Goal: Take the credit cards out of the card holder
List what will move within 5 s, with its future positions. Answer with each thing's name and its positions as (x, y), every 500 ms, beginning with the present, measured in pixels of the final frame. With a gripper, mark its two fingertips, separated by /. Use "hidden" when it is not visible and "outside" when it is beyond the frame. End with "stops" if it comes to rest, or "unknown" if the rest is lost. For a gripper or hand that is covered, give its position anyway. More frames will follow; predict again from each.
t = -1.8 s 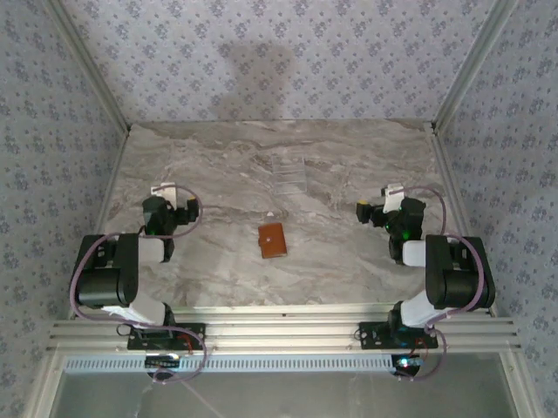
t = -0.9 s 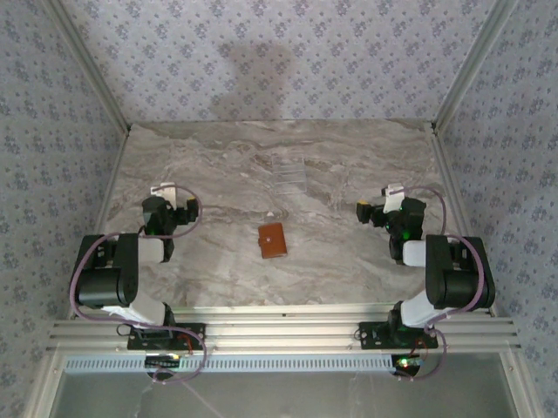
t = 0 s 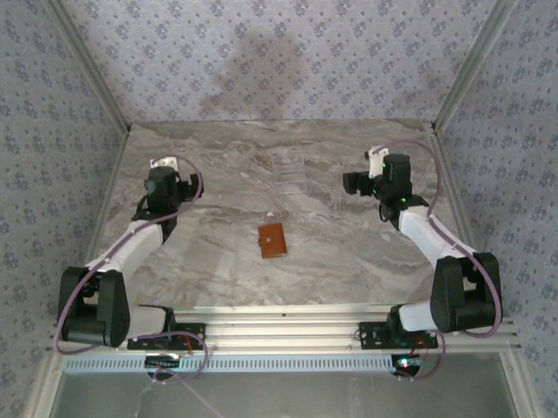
clear acrylic card stand: (289, 175) (289, 175) (289, 175) (289, 175) (289, 176) (292, 184) (296, 192) stops
robot's left gripper: (142, 185)/(172, 171) (192, 182)/(220, 170) (211, 184)/(235, 170) (211, 185)/(235, 170) (211, 187)/(234, 173) (210, 188)/(234, 174) (213, 191)/(237, 178) (221, 199)/(245, 189) (240, 219)/(258, 213) (244, 230)/(260, 225) (248, 230)/(258, 226)
robot's right gripper: (347, 175)/(374, 170) (315, 176)/(328, 175) (303, 173)/(310, 173) (302, 173)/(307, 173) (302, 174)/(304, 174) (306, 183)/(307, 183) (312, 195)/(313, 196) (312, 198)/(318, 199) (308, 196)/(316, 197) (307, 211)/(315, 212) (304, 214)/(312, 215)

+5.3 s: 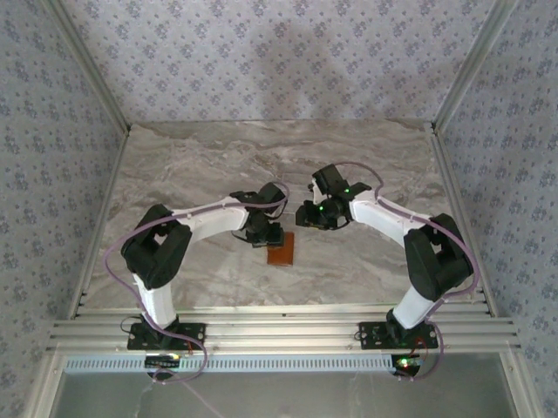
brown leather card holder: (281, 249) (285, 254) (283, 255) (280, 254) (280, 254) (280, 254) (280, 254) (280, 254) (284, 254) (292, 255) (292, 256)
robot's left gripper: (257, 234)/(267, 232) (261, 237)/(271, 236) (259, 237)/(269, 236) (254, 231)/(264, 231) (253, 229)/(262, 229) (266, 233)/(272, 233) (263, 236)/(271, 237) (263, 237)/(269, 238) (255, 234)/(256, 234) (254, 240)/(255, 240) (252, 246)/(253, 245)
robot's right gripper: (298, 224)/(306, 226) (294, 242)/(303, 245) (292, 243)/(296, 245) (291, 243)/(292, 243) (292, 244)/(293, 244) (292, 244)/(292, 244) (292, 244)/(293, 244) (293, 244)/(293, 244) (296, 244)/(296, 244) (300, 243)/(309, 244) (280, 244)/(309, 240)

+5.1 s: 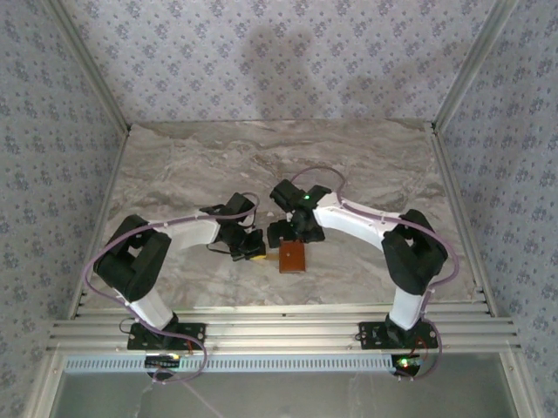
brown leather card holder: (292, 256) (292, 256) (292, 256) (290, 257) (287, 257) stops
black credit card: hidden hidden hidden (291, 256) (286, 256) (281, 257) stops
robot's left gripper: (252, 246)/(252, 246) (251, 248)/(252, 248) (250, 248)/(250, 248) (246, 249)/(246, 249) (235, 250)/(236, 250) (219, 242)/(227, 239) (231, 229)/(238, 227) (246, 243)/(247, 243) (246, 246)/(247, 246) stops
robot's right gripper: (277, 245)/(307, 241) (277, 257)/(307, 252) (282, 253)/(310, 250) (299, 247)/(316, 246) (309, 256)/(314, 256) (303, 257)/(305, 257) (299, 251)/(299, 251) (297, 252)/(298, 252) (305, 256)/(316, 257) (306, 255)/(329, 251) (297, 237)/(316, 236)

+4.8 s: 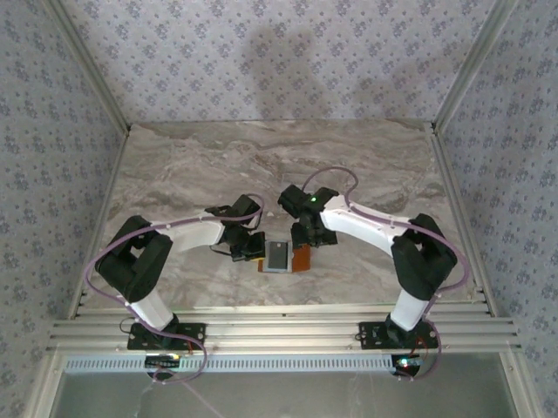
robot's left gripper: (250, 247)/(250, 246) (250, 247)/(250, 247) (248, 246)/(248, 246) (250, 241)/(253, 240) (255, 240)/(260, 238) (251, 246)/(254, 245) stops
robot's right gripper: (302, 245)/(324, 242) (291, 241)/(298, 243) (291, 256)/(294, 256) (292, 257)/(294, 258) (293, 258)/(294, 258) (291, 257)/(293, 258) (286, 254)/(290, 256) (284, 252)/(287, 253) (285, 253)/(286, 253) stops

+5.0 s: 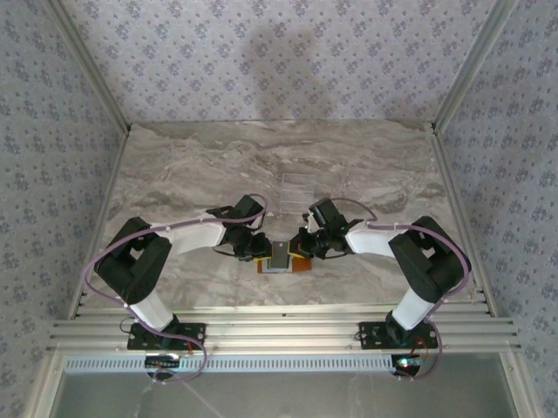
black credit card: (280, 255) (280, 255) (280, 255) (281, 255) (284, 255) (285, 255) (287, 255) (298, 252) (306, 238) (306, 216) (305, 197)
robot's right gripper: (289, 253)/(289, 253) (288, 253)/(288, 253) (288, 253)/(288, 253) (289, 254)/(290, 254) (294, 252)/(296, 253) (289, 252)/(293, 255) (290, 253)/(292, 253) (303, 248)/(303, 248) (310, 238)/(310, 238) (312, 215)/(313, 215) (303, 191)/(303, 191)

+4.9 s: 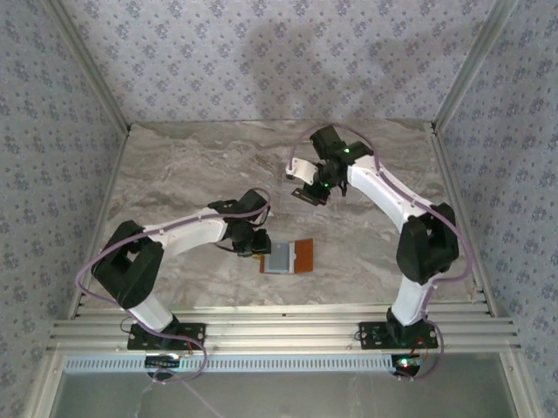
black credit card: (305, 197) (302, 200) (300, 205) (299, 208) (299, 207) (299, 207) (298, 209) (298, 211) (297, 212) hidden hidden
robot's left gripper: (248, 242)/(255, 240) (242, 246)/(249, 244) (240, 247)/(247, 244) (240, 247)/(247, 244) (240, 247)/(247, 245) (240, 247)/(247, 245) (240, 247)/(247, 245) (240, 245)/(245, 243) (244, 243)/(248, 242) (244, 241)/(247, 240) (239, 248)/(242, 246)
robot's right gripper: (305, 194)/(305, 194) (293, 189)/(293, 189) (297, 203)/(297, 203) (297, 210)/(297, 208) (297, 205)/(297, 201) (298, 197)/(299, 193) (297, 202)/(297, 198) (294, 193)/(296, 188) (289, 204)/(293, 202) (276, 231)/(279, 232) (265, 248)/(268, 249)

